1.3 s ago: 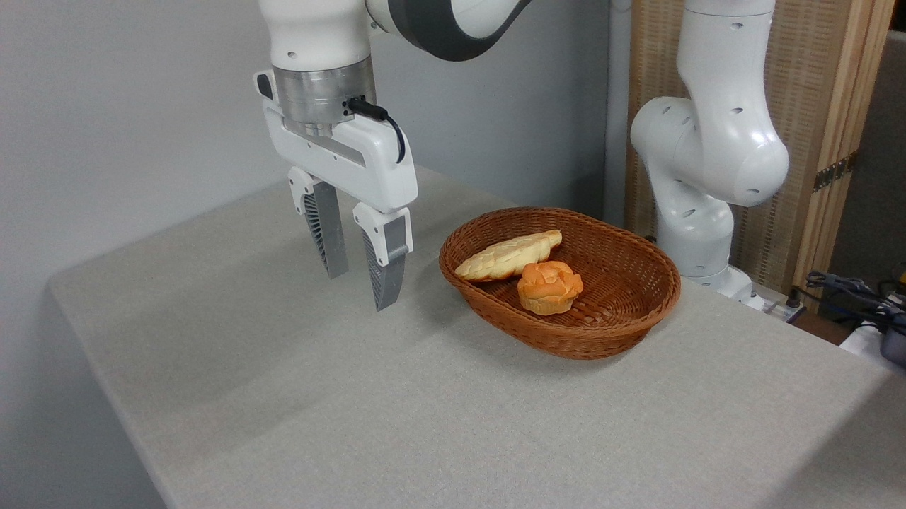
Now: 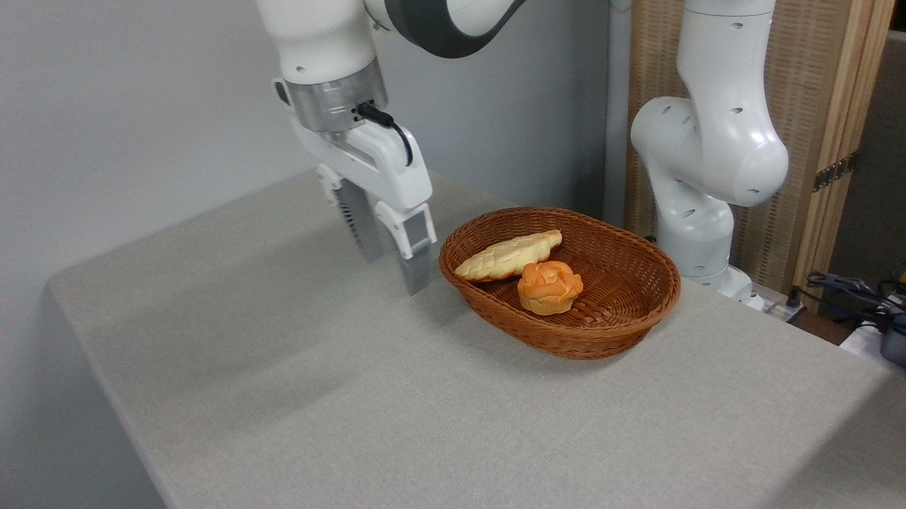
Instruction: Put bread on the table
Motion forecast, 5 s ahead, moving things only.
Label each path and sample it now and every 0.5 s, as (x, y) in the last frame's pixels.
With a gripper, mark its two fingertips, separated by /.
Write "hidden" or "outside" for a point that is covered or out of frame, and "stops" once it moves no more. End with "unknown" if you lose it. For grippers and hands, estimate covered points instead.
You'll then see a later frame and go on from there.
long golden bread roll: (510, 256) (510, 256) (510, 256) (510, 256) (510, 256) (510, 256) (509, 255) (508, 255) (500, 247) (487, 234) (449, 233)
robot gripper: (418, 291)/(372, 260) (457, 272)/(422, 240) (489, 260)/(464, 230) (495, 267)/(477, 238) (493, 276)/(481, 247) (492, 284)/(486, 253) (490, 282)/(488, 260) (490, 279)/(487, 263) (481, 267)/(478, 252) (466, 248)/(464, 233) (428, 241)/(428, 227)

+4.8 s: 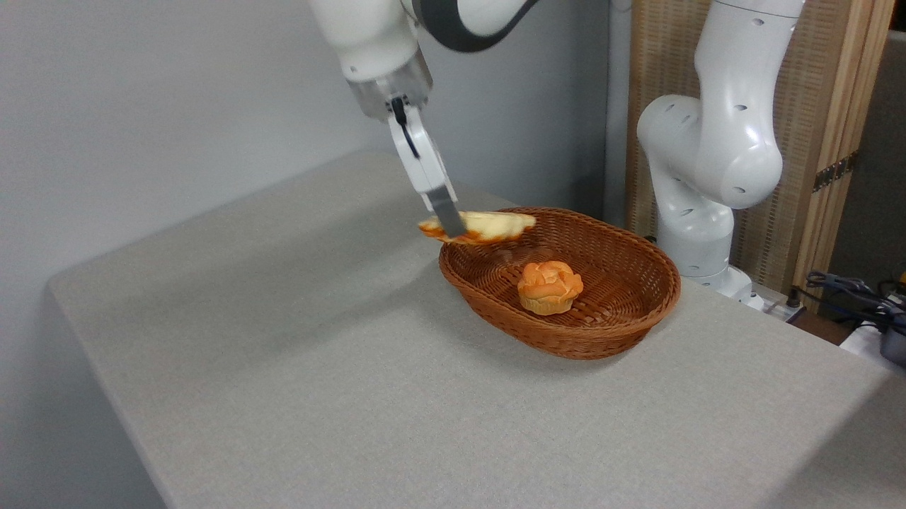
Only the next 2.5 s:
long golden bread roll: (478, 226) (405, 243) (371, 280) (366, 379) (378, 418) (378, 418)
robot gripper: (457, 236)/(456, 222) (385, 247)/(385, 235) (351, 286)/(351, 271) (352, 305)/(347, 271) (359, 303)/(341, 267) (374, 300)/(337, 262)

